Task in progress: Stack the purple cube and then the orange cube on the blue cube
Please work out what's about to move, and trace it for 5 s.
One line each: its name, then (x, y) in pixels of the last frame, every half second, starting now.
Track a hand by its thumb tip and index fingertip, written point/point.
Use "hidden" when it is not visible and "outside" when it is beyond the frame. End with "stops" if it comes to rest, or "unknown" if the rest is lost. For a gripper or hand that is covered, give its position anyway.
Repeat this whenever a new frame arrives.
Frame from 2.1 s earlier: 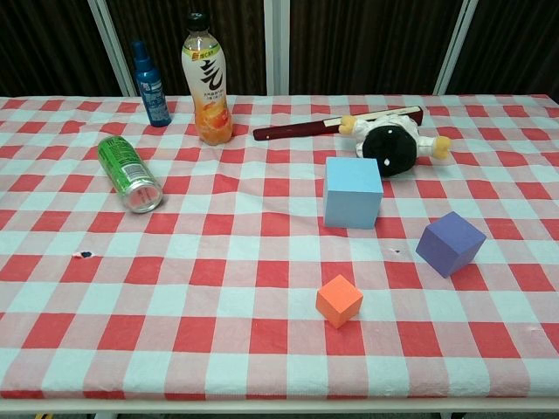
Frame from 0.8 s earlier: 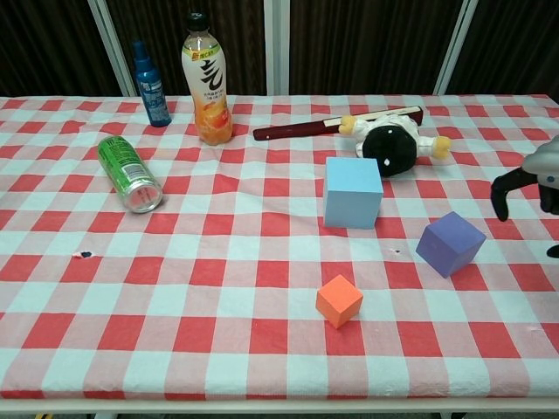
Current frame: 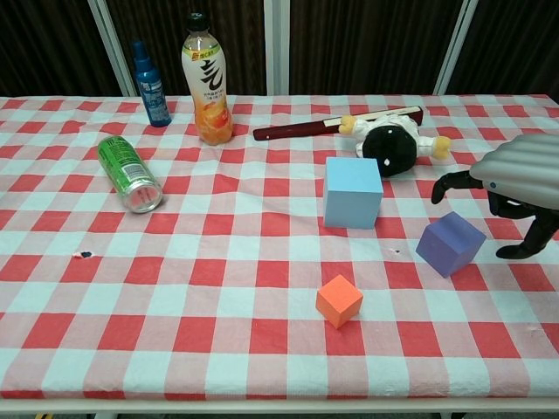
purple cube: (451, 244) (451, 244) (454, 237) (463, 197) (449, 131) (384, 132) (371, 138) (367, 148) (366, 156) stops
robot hand: (499, 253)/(435, 202) (479, 255)/(434, 218) (473, 248)/(439, 215) (482, 208)/(451, 171) (465, 140)/(442, 103) (391, 141)/(380, 105) (375, 146)/(368, 111) (369, 157)/(364, 121) (369, 165)/(362, 129) stops

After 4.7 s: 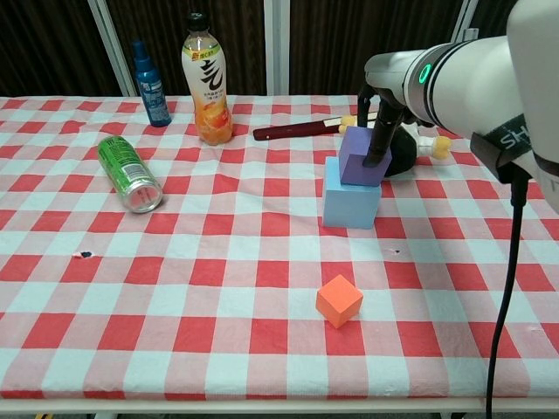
orange cube: (339, 301) (339, 301) (339, 301) (339, 301) (339, 301) (339, 301) (339, 301) (339, 301) (339, 301) (339, 300) (331, 269)
robot hand: (367, 165)/(362, 128) (369, 166)/(362, 130) (367, 160)/(357, 120) (374, 154)/(350, 107) (391, 211)/(357, 172) (386, 268)/(342, 236) (376, 296)/(321, 263) (372, 308)/(320, 276) (367, 315)/(320, 284) (356, 312)/(324, 286) (345, 280)/(318, 254)

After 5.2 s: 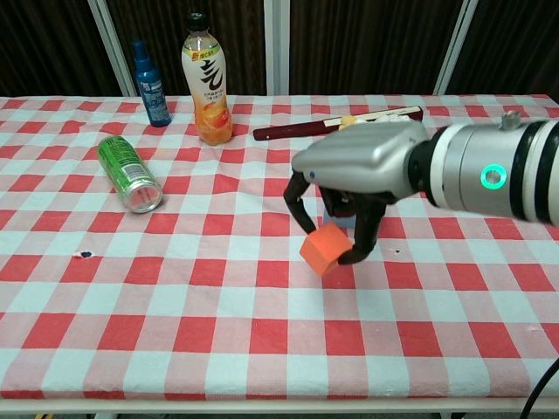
orange cube: (326, 249) (333, 121) (373, 78) (393, 84) (388, 105) (378, 113) (377, 114) (380, 114) (376, 117) (377, 122) (376, 128)
robot hand: (340, 260)/(314, 234) (345, 133)/(322, 96) (381, 91)/(364, 54) (398, 96)/(386, 61) (392, 117)/(381, 84) (380, 124)/(372, 91) (380, 125)/(373, 92) (382, 124)/(376, 92) (377, 125)/(372, 94) (378, 130)/(373, 99) (379, 135)/(372, 106)

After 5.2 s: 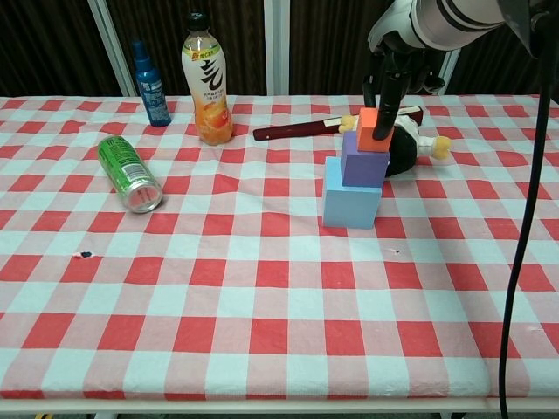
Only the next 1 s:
robot hand: (377, 137)/(370, 108) (374, 134)/(368, 107) (374, 126)/(362, 102)

